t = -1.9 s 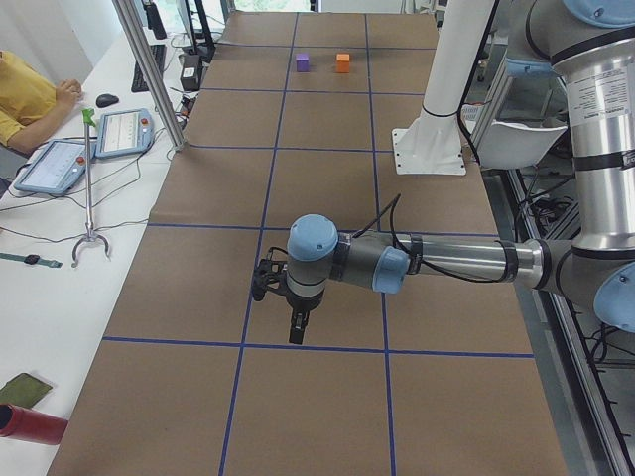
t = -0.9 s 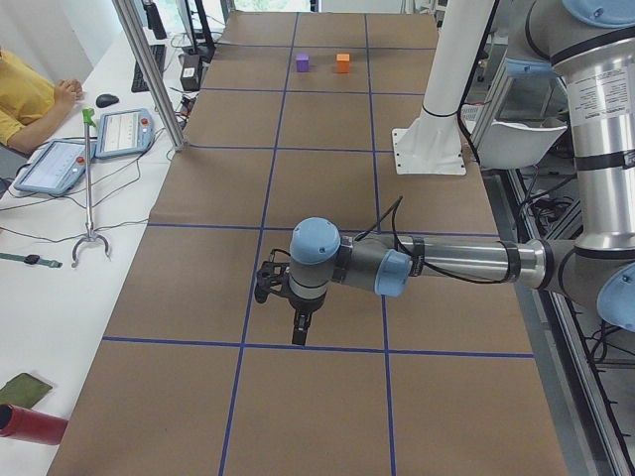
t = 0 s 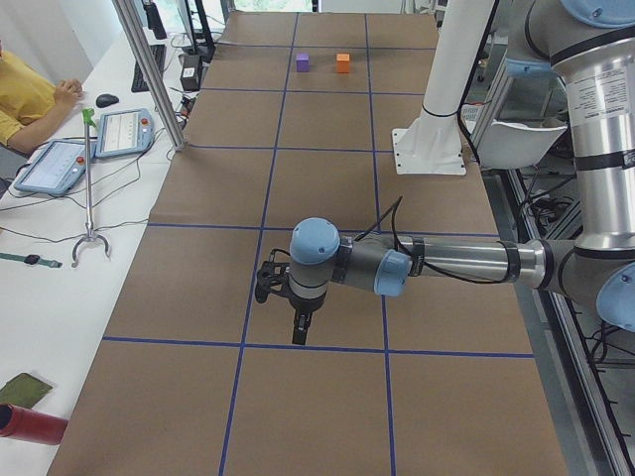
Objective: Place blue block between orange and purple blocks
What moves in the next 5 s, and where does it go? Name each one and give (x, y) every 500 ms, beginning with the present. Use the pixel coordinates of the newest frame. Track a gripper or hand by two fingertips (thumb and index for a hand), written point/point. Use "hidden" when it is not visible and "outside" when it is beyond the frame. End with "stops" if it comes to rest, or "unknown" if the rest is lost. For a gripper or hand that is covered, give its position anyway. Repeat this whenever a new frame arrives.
light blue block: hidden hidden hidden (300, 274) (300, 274) (299, 270) (295, 247) (290, 224) (293, 194) (303, 158) (311, 133)
hand on the left: (72, 84)/(79, 94) (72, 84)/(79, 94) (73, 84)/(80, 94) (73, 84)/(81, 94) (73, 85)/(81, 95) (73, 85)/(81, 95) (73, 85)/(80, 95) (73, 84)/(80, 94) (73, 85)/(80, 94) (74, 85)/(83, 93) (64, 77)/(71, 83)
robot's left gripper: (300, 339)/(306, 305) (298, 324)/(304, 292) (295, 283)/(296, 255) (299, 271)/(298, 246) (299, 281)/(299, 257) (304, 284)/(303, 260) (306, 284)/(306, 261) (300, 251)/(301, 237) (301, 189)/(302, 176) (313, 147)/(314, 137) (318, 135)/(319, 126)
robot's right gripper: (314, 8)/outside (314, 9)/outside (315, 11)/(314, 4) (316, 16)/(314, 8) (316, 17)/(314, 9) (316, 17)/(314, 10) (317, 18)/(315, 11) (317, 18)/(314, 11) (316, 19)/(314, 12) stops

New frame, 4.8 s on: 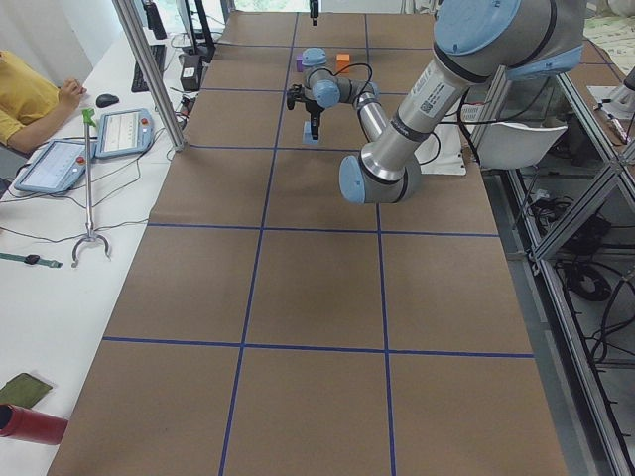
hand on the left: (75, 85)/(84, 92) (40, 59)/(41, 62) (9, 36)/(2, 35) (8, 37)/(2, 36) (28, 51)/(26, 52) (53, 69)/(57, 74) (76, 85)/(85, 93) stops
robot's left gripper: (316, 139)/(317, 129) (318, 131)/(319, 122) (319, 132)/(320, 122) (316, 127)/(317, 113) (308, 142)/(309, 126) (308, 177)/(311, 159) (308, 184)/(311, 165) stops
robot's right gripper: (314, 22)/(312, 15) (314, 24)/(312, 17) (311, 28)/(309, 21) (299, 42)/(299, 35) (294, 70)/(294, 62) (303, 100)/(304, 90) (309, 116)/(308, 105) (307, 127)/(305, 117) (308, 129)/(304, 119) (308, 132)/(302, 121) (310, 136)/(304, 125)

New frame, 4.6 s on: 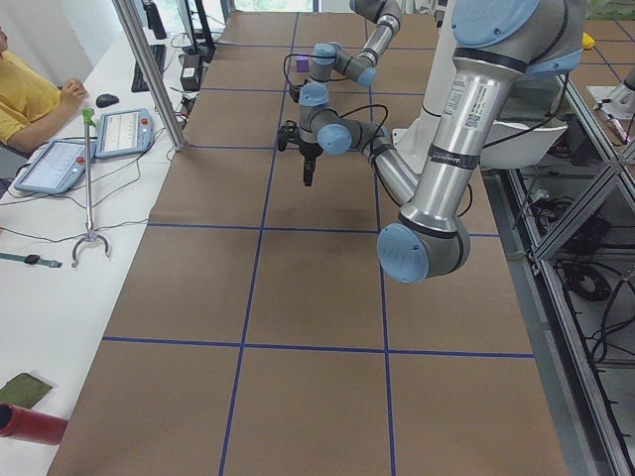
light blue block: hidden hidden hidden hidden (305, 60) (312, 56) (321, 50) (322, 53) (322, 57) (322, 60) (322, 62)
robot's right gripper: (308, 133)/(302, 122) (310, 136)/(304, 126) (309, 135)/(305, 127) (303, 110)/(301, 102) (298, 69)/(301, 62) (309, 55)/(312, 49) (318, 53)/(321, 47) (318, 56)/(321, 49) (317, 58)/(320, 52) (319, 62)/(321, 55) (319, 63)/(321, 57)

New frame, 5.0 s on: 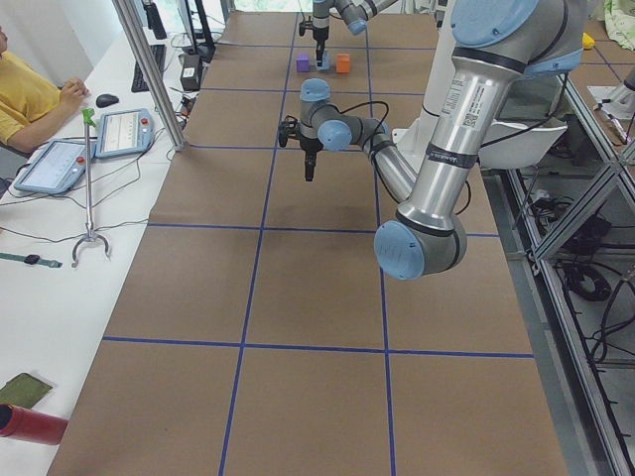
robot's left gripper: (309, 181)/(312, 162) (309, 181)/(312, 161) (309, 181)/(311, 162) (309, 181)/(311, 162) (309, 181)/(312, 162) (309, 180)/(311, 160) (304, 194)/(309, 174) (283, 232)/(292, 208) (262, 268)/(276, 240) (261, 273)/(275, 245) (250, 304)/(267, 274)
robot's right gripper: (319, 63)/(321, 57) (319, 64)/(321, 57) (319, 64)/(321, 58) (319, 64)/(321, 57) (318, 64)/(320, 54) (318, 53)/(320, 45) (312, 34)/(314, 26) (308, 18)/(309, 10) (305, 15)/(306, 7) stops

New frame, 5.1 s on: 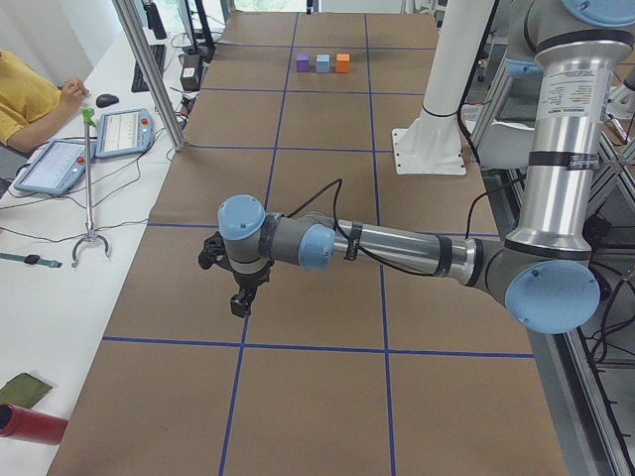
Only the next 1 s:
robot's left gripper: (248, 311)/(265, 281) (248, 329)/(264, 296) (247, 331)/(262, 298)

